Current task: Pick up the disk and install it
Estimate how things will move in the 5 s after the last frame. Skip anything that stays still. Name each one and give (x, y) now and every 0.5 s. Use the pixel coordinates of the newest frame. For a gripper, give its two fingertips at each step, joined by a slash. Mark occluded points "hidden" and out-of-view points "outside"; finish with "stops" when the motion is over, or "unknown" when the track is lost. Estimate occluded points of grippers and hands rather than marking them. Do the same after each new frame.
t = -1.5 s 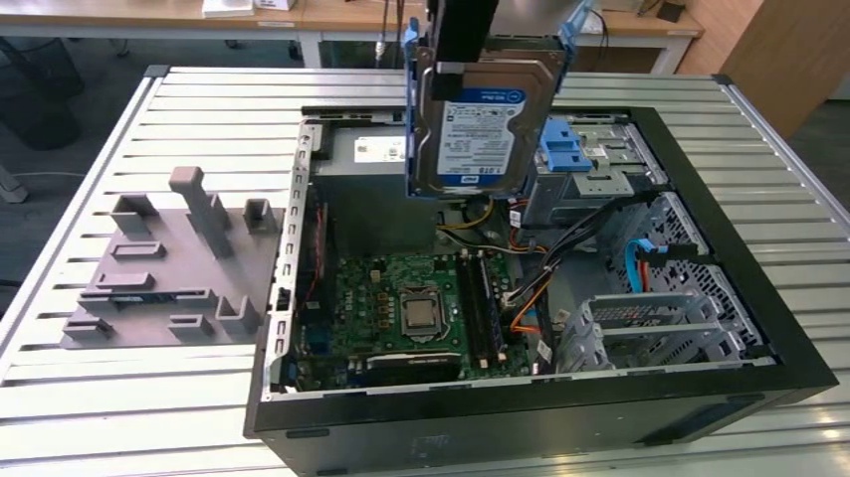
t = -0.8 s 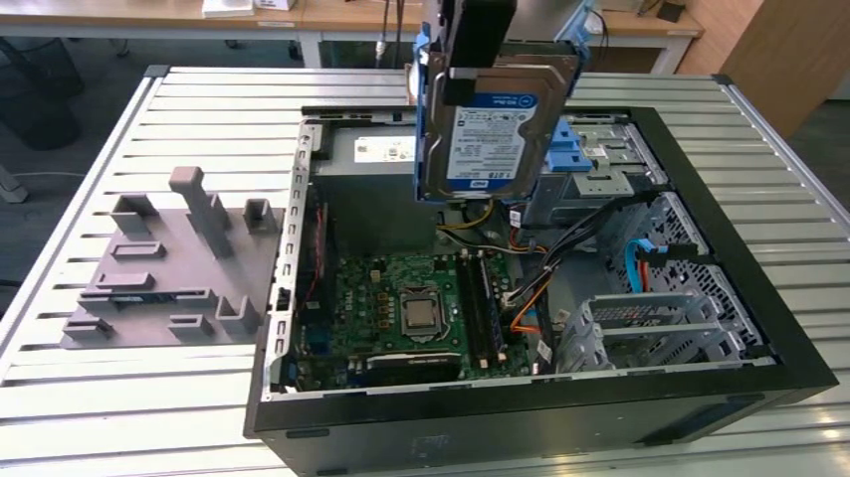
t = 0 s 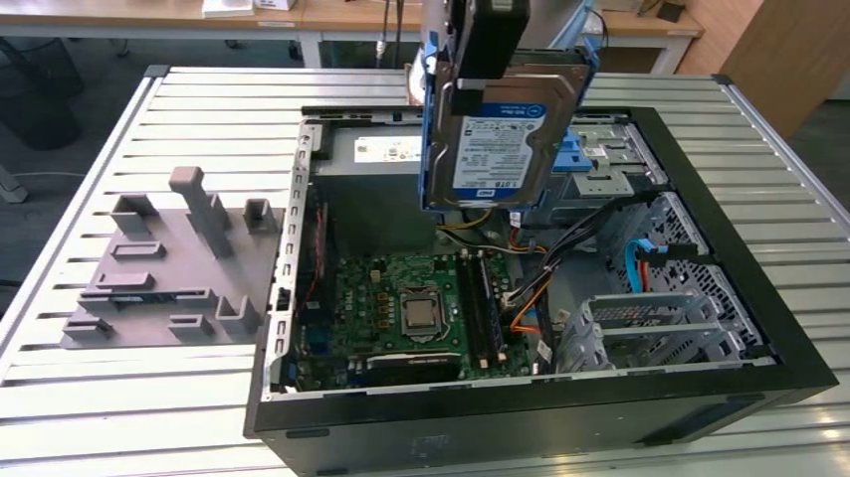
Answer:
hard disk in blue caddy: (503, 134) (505, 134) (506, 135) (508, 135) (509, 136) (510, 138) (513, 152) (520, 163) (531, 170) (542, 176) (547, 193)
gripper: (458, 91)/(462, 113) (461, 91)/(465, 114) (463, 91)/(467, 114) (464, 91)/(468, 114) (464, 92)/(468, 115) (465, 96)/(469, 120) (467, 108)/(471, 133) (473, 117)/(478, 143) (491, 122)/(496, 147) (495, 133)/(501, 159) (499, 147)/(505, 175)

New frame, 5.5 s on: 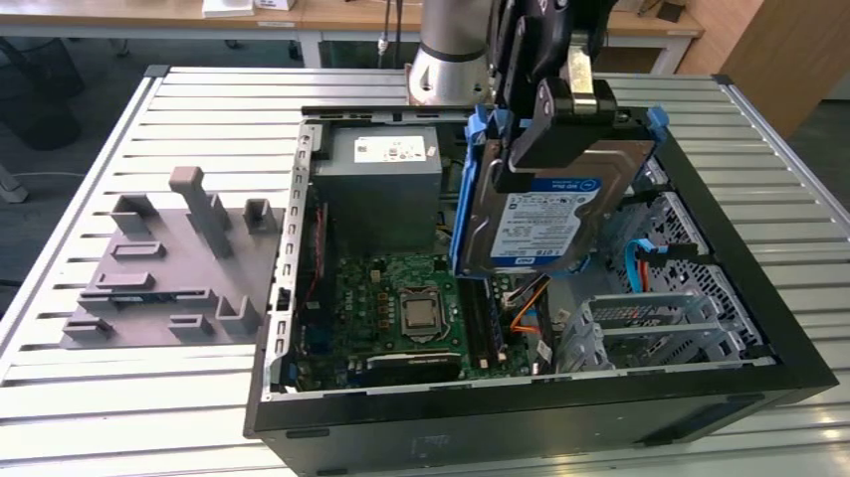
hard disk in blue caddy: (551, 205) (559, 213) (567, 222) (576, 228) (580, 233) (583, 238) (591, 240) (600, 241) (604, 241) (610, 241) (617, 241)
gripper: (502, 159)/(509, 188) (510, 167)/(517, 197) (517, 179)/(525, 210) (528, 183)/(536, 214) (531, 186)/(539, 218) (534, 193)/(543, 225) (542, 194)/(552, 227) (554, 195)/(565, 227) (558, 195)/(568, 227) (558, 195)/(569, 227) (567, 195)/(578, 227)

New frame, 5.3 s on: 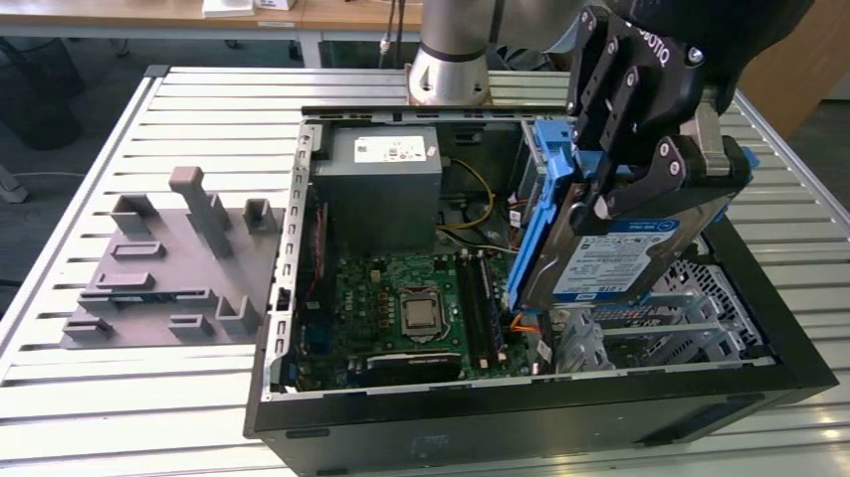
hard disk in blue caddy: (622, 241) (623, 241) (629, 241) (636, 241) (641, 242) (646, 242) (650, 242) (654, 242) (661, 243) (667, 244) (668, 245)
gripper: (573, 195)/(585, 227) (576, 196)/(588, 228) (582, 196)/(594, 228) (591, 197)/(603, 229) (598, 198)/(611, 230) (605, 198)/(618, 230) (606, 198)/(619, 230) (609, 198)/(623, 230) (619, 199)/(633, 231) stops

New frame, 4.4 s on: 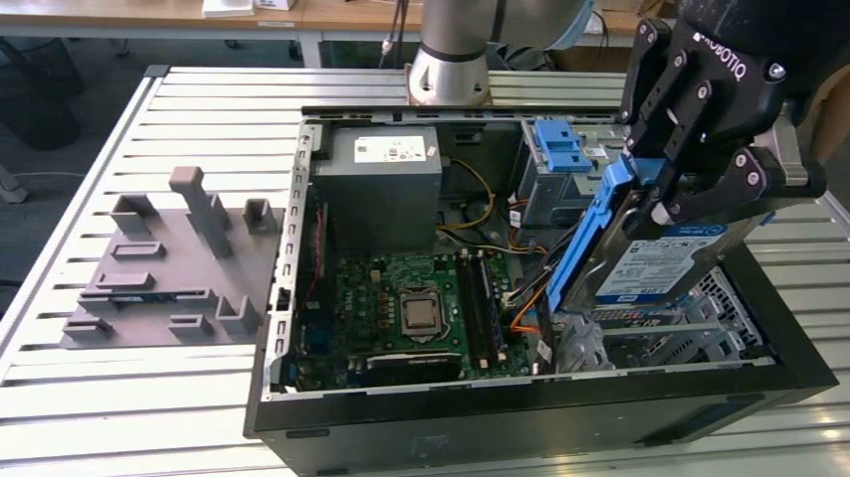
hard disk in blue caddy: (667, 244) (668, 244) (669, 245) (678, 246) (689, 246) (698, 246) (702, 246) (705, 247) (708, 249) stops
gripper: (624, 200)/(638, 231) (624, 200)/(639, 231) (627, 201)/(641, 232) (637, 202)/(652, 233) (649, 202)/(665, 234) (659, 203)/(676, 234) (663, 203)/(680, 234) (668, 203)/(685, 234) (672, 204)/(689, 234) stops

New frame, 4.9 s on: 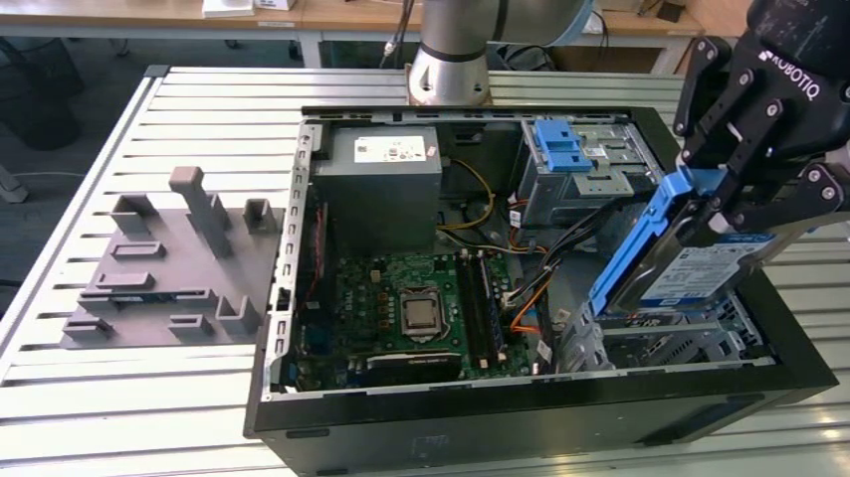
hard disk in blue caddy: (712, 252) (712, 253) (712, 255) (711, 258) (709, 261) (707, 264) (705, 266) (704, 269) (702, 271) stops
gripper: (675, 207)/(692, 237) (675, 208)/(692, 238) (675, 209)/(692, 240) (675, 213)/(692, 244) (674, 216)/(691, 247) (673, 218)/(689, 249) (671, 220)/(688, 251) (670, 223)/(686, 254) (669, 226)/(685, 256) stops

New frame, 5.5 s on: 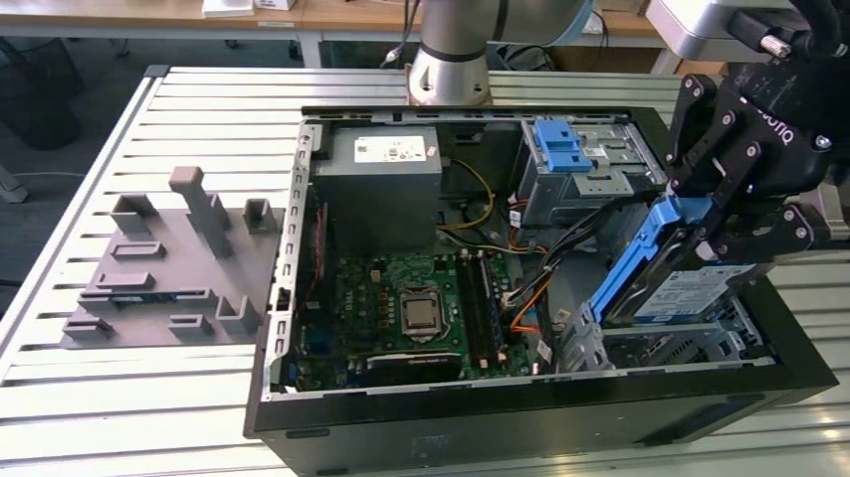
hard disk in blue caddy: (699, 277) (697, 278) (696, 280) (695, 281) (659, 319) (640, 340) (635, 347) stops
gripper: (666, 231)/(682, 262) (665, 232)/(681, 263) (664, 234)/(679, 264) (663, 235)/(678, 266) (663, 235)/(678, 266) (659, 229)/(682, 274) (660, 238)/(676, 271) (664, 248)/(670, 261) (667, 254)/(667, 255) stops

